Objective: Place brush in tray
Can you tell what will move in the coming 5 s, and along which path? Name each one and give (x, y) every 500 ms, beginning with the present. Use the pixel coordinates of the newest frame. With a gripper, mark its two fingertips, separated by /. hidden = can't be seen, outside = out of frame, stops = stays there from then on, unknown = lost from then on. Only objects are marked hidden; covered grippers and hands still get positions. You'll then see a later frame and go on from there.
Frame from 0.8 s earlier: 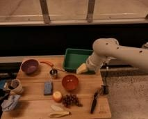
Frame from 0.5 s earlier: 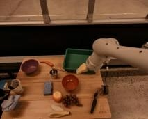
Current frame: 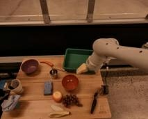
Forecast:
robot's right gripper: (77, 74)/(93, 73) (77, 74)/(93, 73) (77, 74)/(93, 73) (77, 74)/(93, 73) (76, 70)/(92, 69) (85, 75)/(101, 76) (98, 81)/(114, 88) (97, 82)/(113, 87) (95, 85)/(111, 90) (93, 89)/(109, 93) (93, 90)/(107, 95)

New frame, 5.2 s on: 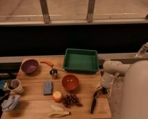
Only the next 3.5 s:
black-handled brush: (97, 98) (101, 99) (103, 92) (102, 81) (100, 69) (93, 60) (89, 55) (90, 55)
robot's right gripper: (95, 91)/(105, 95) (99, 92)/(101, 93) (101, 86)/(102, 86) (101, 77)/(102, 77) (99, 64)/(100, 64) (91, 56)/(92, 56) (86, 52)/(87, 52) (86, 52)/(87, 52)

